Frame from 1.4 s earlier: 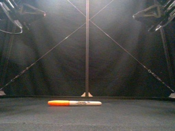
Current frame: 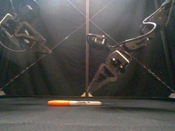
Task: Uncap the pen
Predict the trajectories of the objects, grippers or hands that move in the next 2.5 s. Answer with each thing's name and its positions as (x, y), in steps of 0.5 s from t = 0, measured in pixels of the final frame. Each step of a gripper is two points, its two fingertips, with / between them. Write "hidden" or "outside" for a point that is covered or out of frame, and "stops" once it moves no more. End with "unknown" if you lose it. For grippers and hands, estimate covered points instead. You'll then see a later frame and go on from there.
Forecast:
marker pen with orange cap: (75, 103) (75, 103) (75, 89) (75, 83) (75, 80) (78, 75)
robot's left gripper: (45, 50)/(38, 41) (48, 59)/(41, 51) (56, 67)/(52, 61) (60, 78)/(56, 75) (59, 79)/(57, 77) (61, 74)/(59, 73)
robot's right gripper: (90, 84)/(88, 85) (92, 93)/(91, 93) (90, 76)/(90, 77) (90, 74)/(89, 75) (90, 72)/(89, 73) (99, 66)/(98, 68)

